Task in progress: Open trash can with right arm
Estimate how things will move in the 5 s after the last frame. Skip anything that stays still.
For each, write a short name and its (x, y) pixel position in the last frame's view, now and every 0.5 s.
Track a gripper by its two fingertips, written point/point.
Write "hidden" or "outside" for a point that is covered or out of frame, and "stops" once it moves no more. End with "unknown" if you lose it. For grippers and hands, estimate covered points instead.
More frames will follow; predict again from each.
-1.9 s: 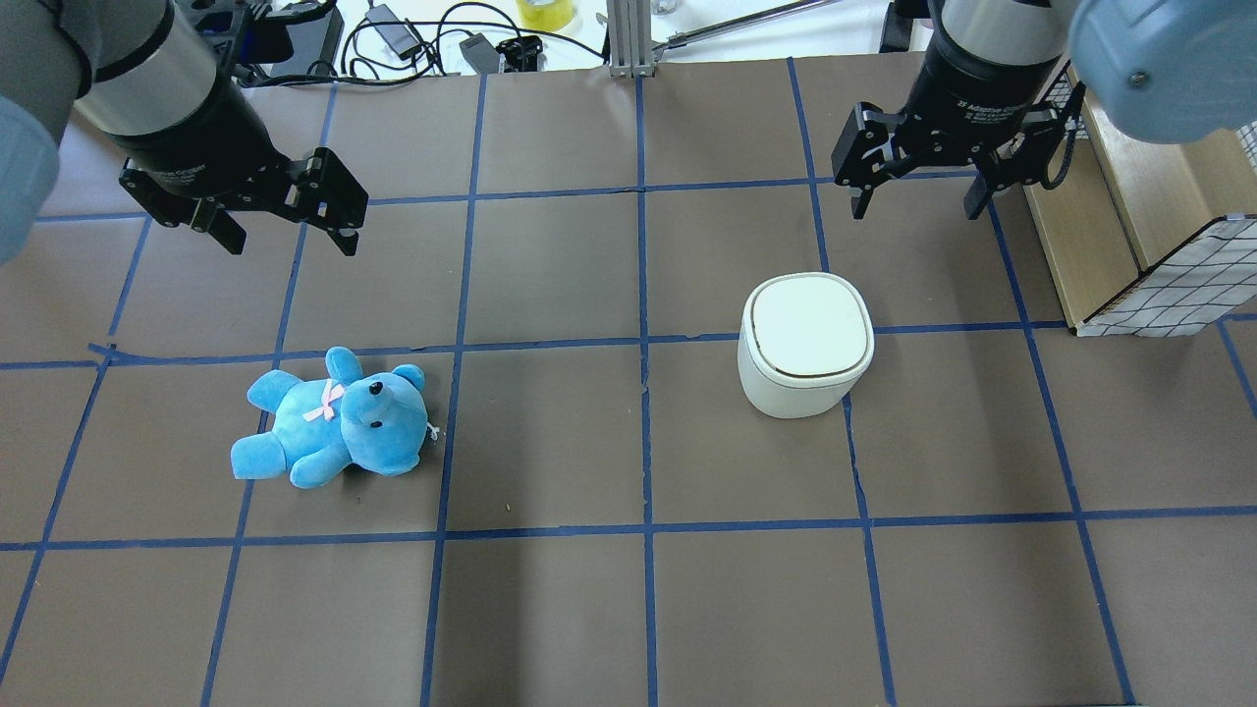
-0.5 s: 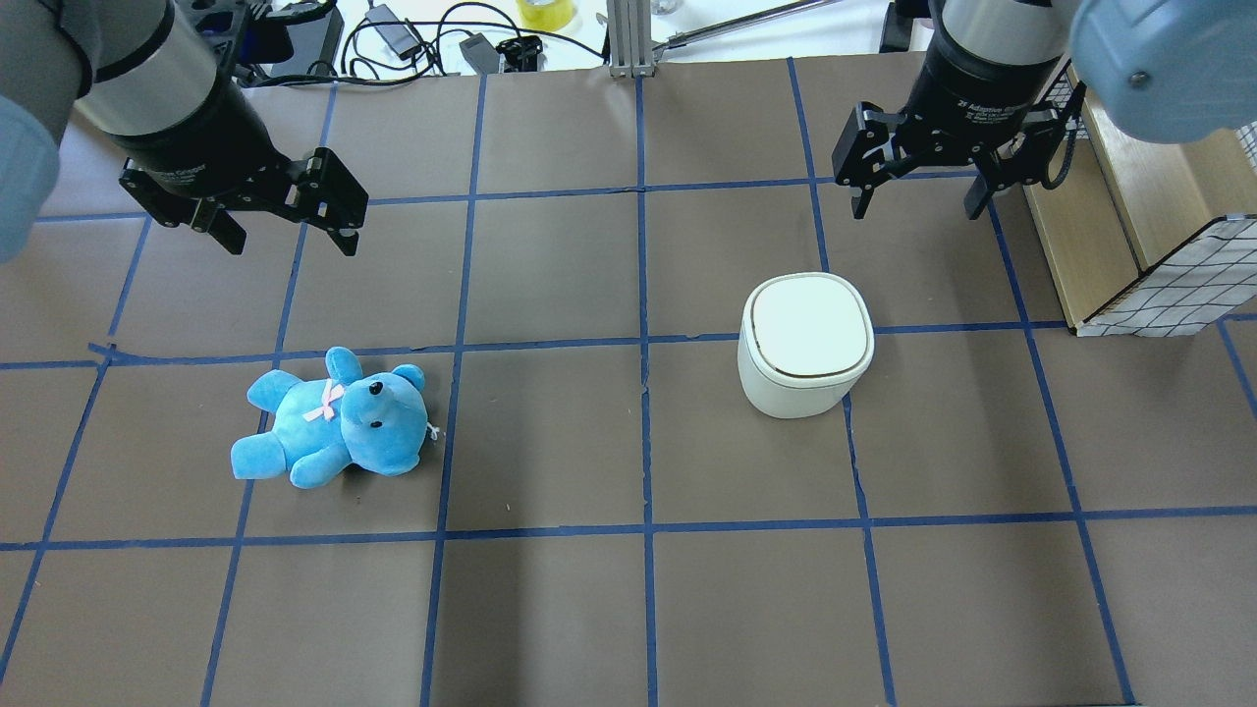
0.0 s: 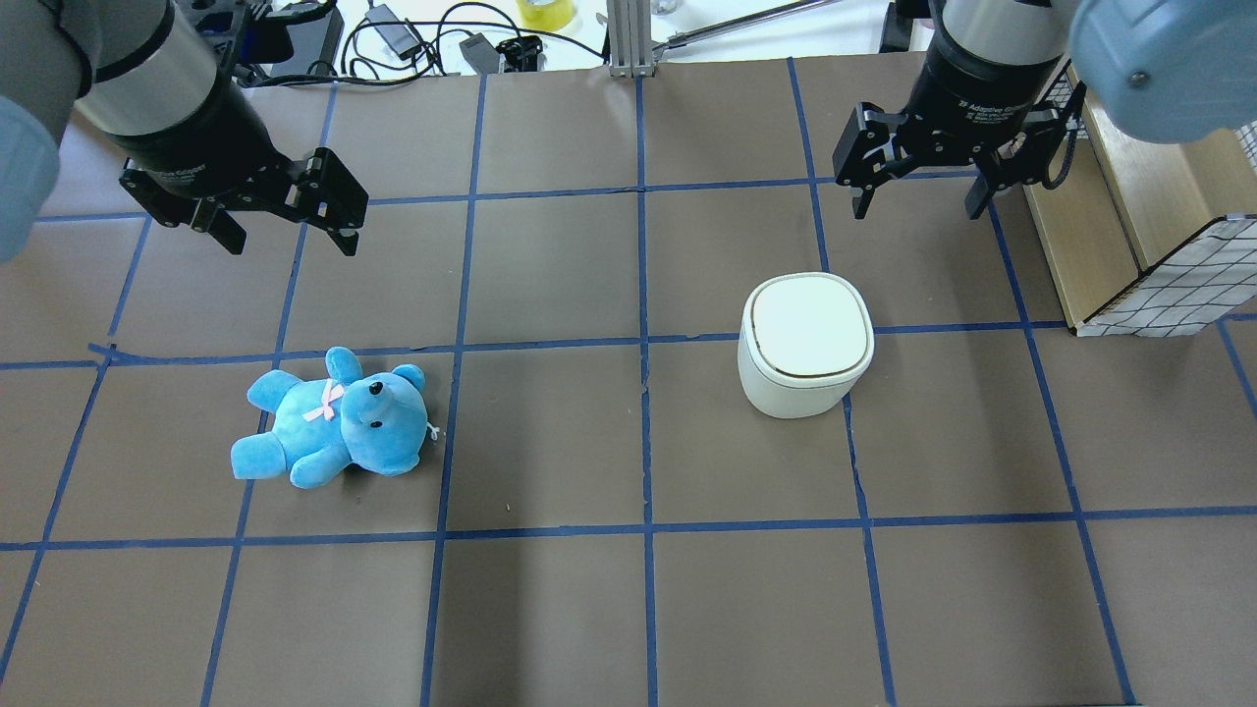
robot's right gripper: (863, 209)/(967, 210) (848, 211)/(926, 219) (846, 222)/(849, 223) (819, 239)/(819, 239) (838, 254)/(839, 254) (840, 277)/(841, 277) (834, 291)/(834, 292) (833, 301)/(833, 301) stops

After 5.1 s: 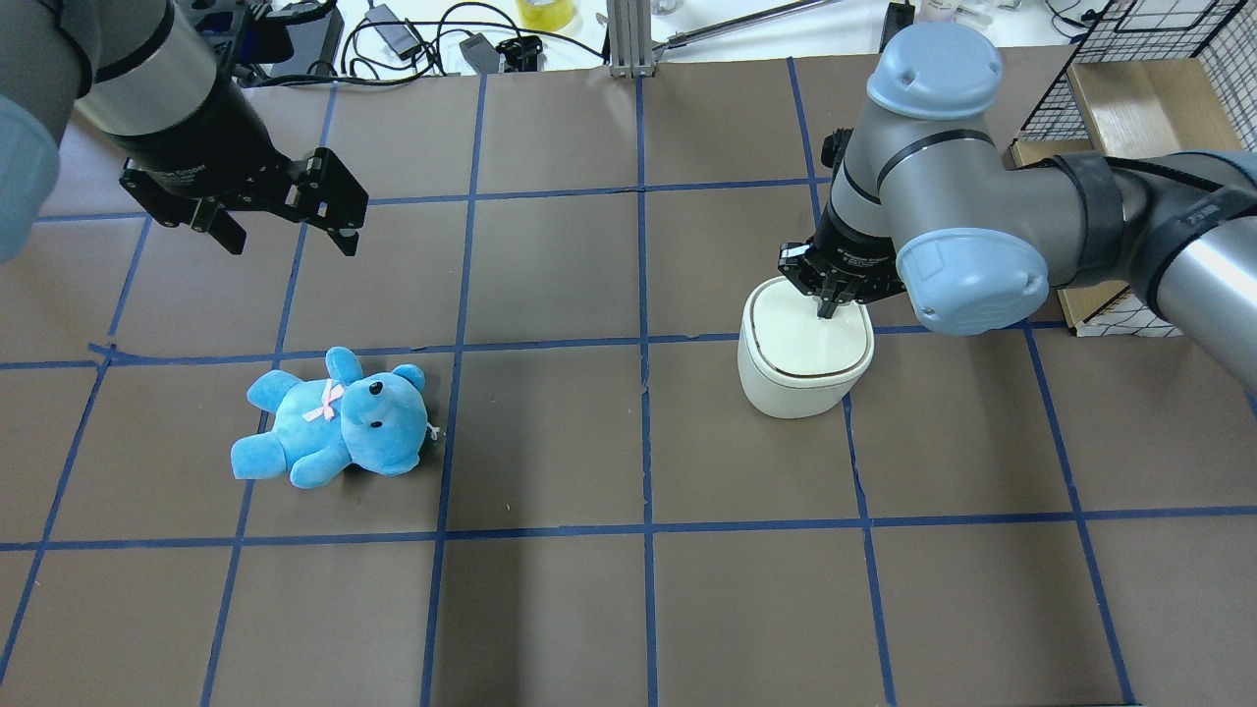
robot's right gripper: (827, 307)/(828, 307) (827, 307)/(827, 307) (829, 306)/(829, 306) (852, 296)/(853, 296) (876, 276)/(876, 276) (881, 248)/(907, 250) (856, 202)/(954, 201) (828, 203)/(931, 199) (820, 228)/(924, 227) (830, 236)/(936, 237) (834, 230)/(941, 230)

